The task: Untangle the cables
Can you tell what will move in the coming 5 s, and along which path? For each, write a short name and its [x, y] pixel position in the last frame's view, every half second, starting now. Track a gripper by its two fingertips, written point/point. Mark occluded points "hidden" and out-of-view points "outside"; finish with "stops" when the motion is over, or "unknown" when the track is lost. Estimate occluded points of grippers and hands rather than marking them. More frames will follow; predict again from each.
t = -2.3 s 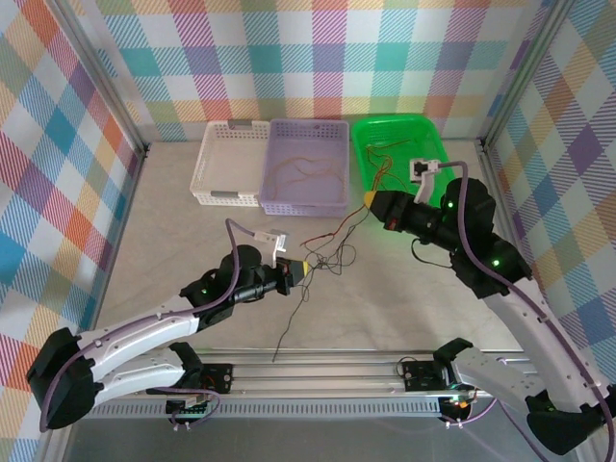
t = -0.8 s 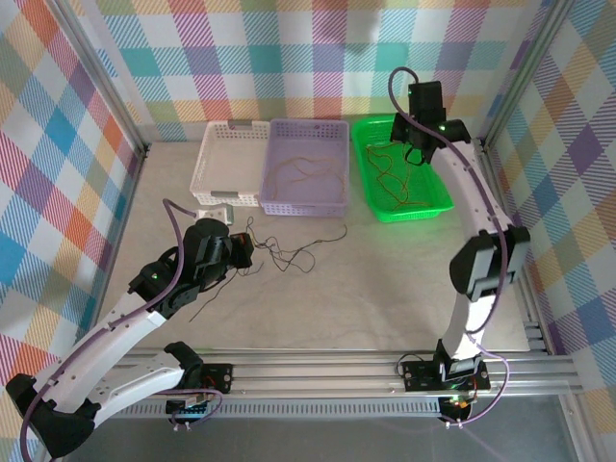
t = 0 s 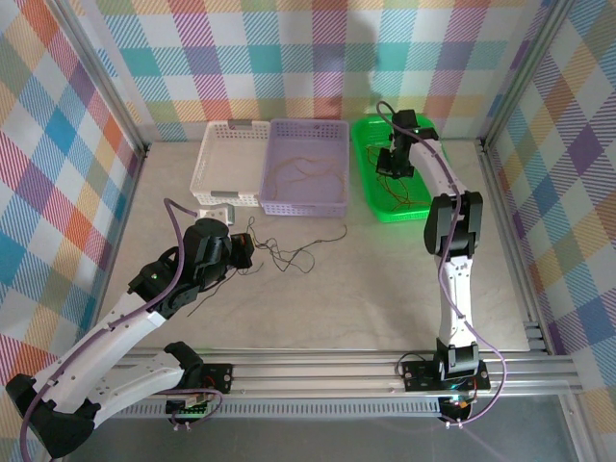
thin black cable: [269, 246] [270, 245] [270, 245] [285, 239] [300, 232] [309, 228] [308, 229] [306, 228] [296, 226] [273, 221] [236, 210]
thin black cable: [282, 260] [282, 260] [282, 259] [291, 254] [300, 248] [307, 248] [306, 249] [309, 250] [318, 256] [335, 267] [334, 273]
thin black cable: [263, 262] [263, 260] [264, 260] [276, 260] [289, 260] [297, 260] [295, 259] [301, 261] [316, 262] [347, 268] [371, 282]
robot's left gripper: [248, 238]/[248, 238] [248, 238]/[248, 238] [251, 237]/[251, 237] [271, 234]/[271, 234] [293, 229]/[293, 229] [299, 224]/[299, 224] [300, 225]/[300, 225] [298, 224]/[299, 224] [276, 214]/[277, 214] [232, 200]/[233, 200] [204, 186]/[204, 186]
robot's right gripper: [387, 173]/[387, 173] [384, 171]/[389, 173] [384, 146]/[396, 152] [362, 178]/[374, 183] [333, 242]/[342, 240] [296, 266]/[304, 261] [297, 251]/[306, 247] [296, 246]/[296, 246] [311, 250]/[311, 250] [366, 249]/[367, 249] [396, 257]/[396, 257]

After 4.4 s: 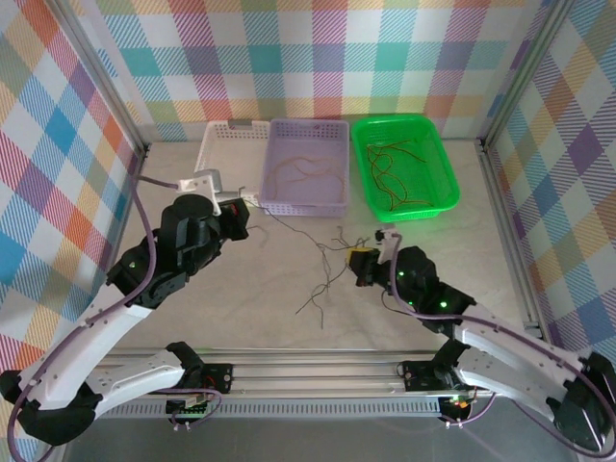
thin black cable: [281, 223] [243, 212] [215, 190] [218, 169] [237, 171] [242, 175] [242, 176] [235, 175] [224, 171] [188, 169] [188, 153]
thin black cable: [335, 266] [334, 272] [312, 275] [305, 270] [300, 266] [300, 267] [302, 267] [303, 269] [304, 270] [320, 272] [334, 263]
thin black cable: [343, 265] [366, 279] [401, 279] [391, 270] [333, 253] [313, 258] [295, 272] [294, 277] [294, 278] [301, 281] [306, 282]
robot's left gripper: [242, 201]/[242, 201] [210, 191]/[210, 191] [180, 141]/[180, 140] [179, 101]/[179, 101] [207, 105]/[207, 105] [212, 108]/[212, 108] [213, 110]/[214, 110] [205, 109]/[205, 109] [188, 110]/[188, 110] [154, 106]/[154, 106] [186, 90]/[187, 89]
robot's right gripper: [349, 251]/[349, 251] [392, 255]/[393, 255] [418, 265]/[418, 265] [390, 258]/[390, 258] [336, 234]/[336, 234] [308, 241]/[310, 240] [270, 256]/[282, 250] [264, 270]/[276, 263] [275, 265]/[275, 265] [305, 271]/[305, 271] [315, 253]/[315, 253]

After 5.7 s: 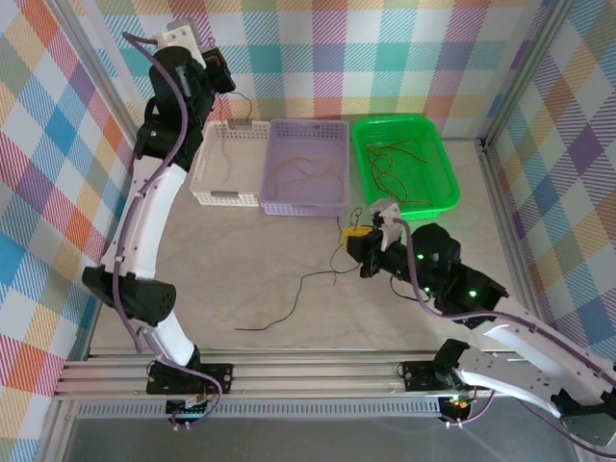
thin black cable: [229, 118] [228, 142] [239, 167] [235, 173] stops
thin black cable: [350, 241] [354, 246] [357, 245] [352, 248] [345, 232] [335, 236] [332, 236] [328, 239] [326, 241] [324, 243] [314, 239]
robot's left gripper: [212, 52]/[212, 52] [218, 84]/[218, 84] [232, 138]/[232, 138] [232, 163]/[244, 156] [234, 161]/[252, 145] [307, 173]/[315, 163] [336, 204]/[341, 207] [343, 217]/[346, 224] [347, 230]/[350, 234] [342, 236]/[342, 236] [324, 220]/[325, 221]
robot's right gripper: [343, 233]/[344, 233] [351, 237]/[351, 237] [348, 233]/[348, 233] [347, 209]/[348, 209] [337, 189]/[338, 189] [328, 186]/[329, 186] [326, 189]/[326, 189] [322, 186]/[323, 186] [319, 186]/[319, 186] [336, 183]/[336, 182] [357, 199]/[375, 199]

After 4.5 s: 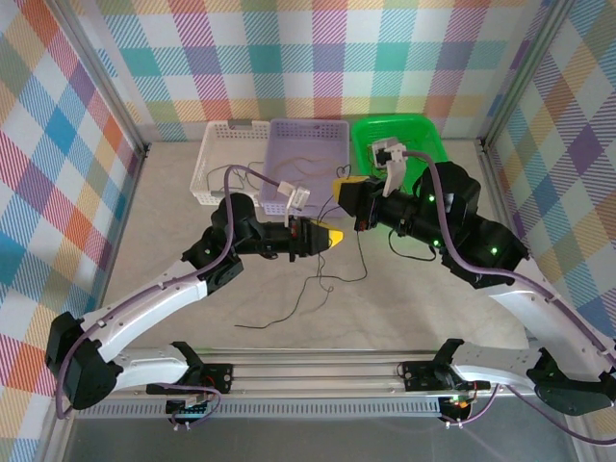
thin black cable: [324, 243] [314, 239] [260, 221] [230, 165] [228, 158] [225, 150] [229, 151] [233, 156] stops
robot's left gripper: [342, 236]/[342, 236] [325, 221]/[325, 221] [260, 161]/[261, 161] [220, 108]/[220, 108] [204, 91]/[205, 91] [204, 76]/[204, 76] [217, 87]/[218, 86] [223, 107]/[224, 107] [229, 123]/[229, 122] [225, 122]/[225, 122] [215, 108]/[216, 108]
robot's right gripper: [335, 183]/[336, 182] [357, 199]/[375, 199] [358, 222]/[387, 221] [364, 237]/[394, 237] [366, 245]/[395, 245] [358, 250]/[385, 250] [351, 259]/[375, 258] [345, 262]/[368, 261] [341, 266]/[363, 265] [338, 267]/[361, 267] [336, 266]/[359, 265]

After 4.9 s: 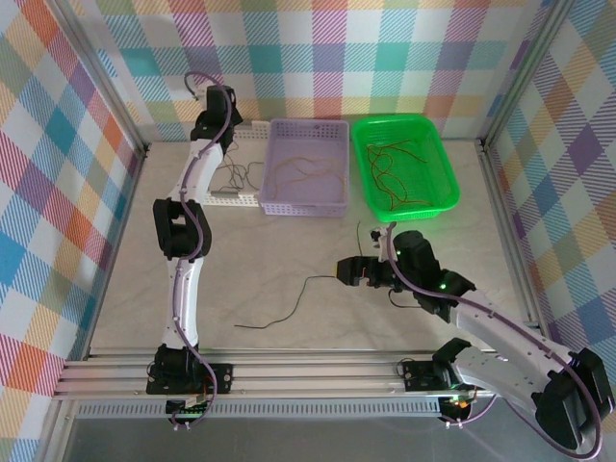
thin black cable: [315, 282] [315, 282] [315, 282] [315, 282] [315, 282] [315, 282] [316, 283] [317, 285] [317, 283] [291, 248] [256, 210]
robot's left gripper: [217, 111]/[218, 111] [215, 115]/[218, 113] [220, 153]/[230, 147] [224, 156]/[245, 141] [267, 225]/[295, 219] [265, 266]/[300, 267] [280, 291]/[309, 296] [297, 291]/[309, 293] [303, 289]/[303, 289] [285, 236]/[285, 236] [241, 202]/[241, 202]
robot's right gripper: [336, 267]/[359, 266] [334, 266]/[357, 265] [336, 264]/[358, 262] [349, 263]/[374, 266] [362, 267]/[388, 273] [365, 267]/[390, 275] [366, 271]/[391, 279] [369, 272]/[395, 280] stops

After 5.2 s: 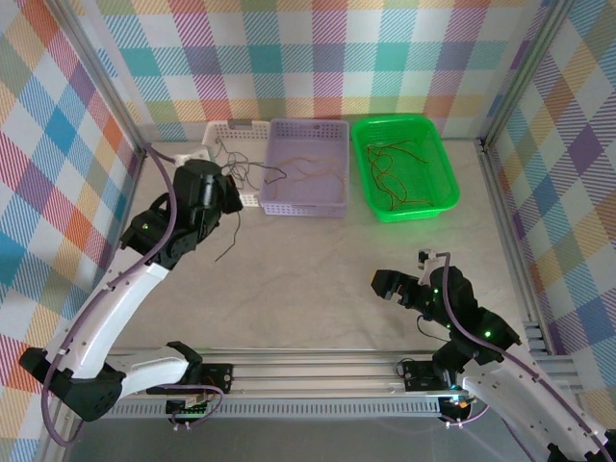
thin black cable: [243, 194] [234, 172] [225, 149] [224, 141] [227, 143] [231, 145] [233, 151] [238, 159] stops
robot's left gripper: [226, 184]/[226, 184] [203, 156]/[203, 156] [196, 132]/[196, 132] [206, 119]/[206, 119] [212, 123]/[212, 123] [212, 133]/[212, 133] [214, 146]/[214, 146] [219, 173]/[219, 173] [217, 174]/[223, 169] [207, 155]/[220, 143] [193, 150]/[216, 126]
robot's right gripper: [374, 274]/[399, 281] [375, 276]/[400, 282] [375, 276]/[400, 283] [371, 276]/[397, 282] [367, 278]/[395, 282] [363, 276]/[392, 281] [357, 277]/[386, 282] [356, 275]/[384, 280] [355, 276]/[383, 280] [354, 275]/[381, 280] [360, 275]/[387, 281]

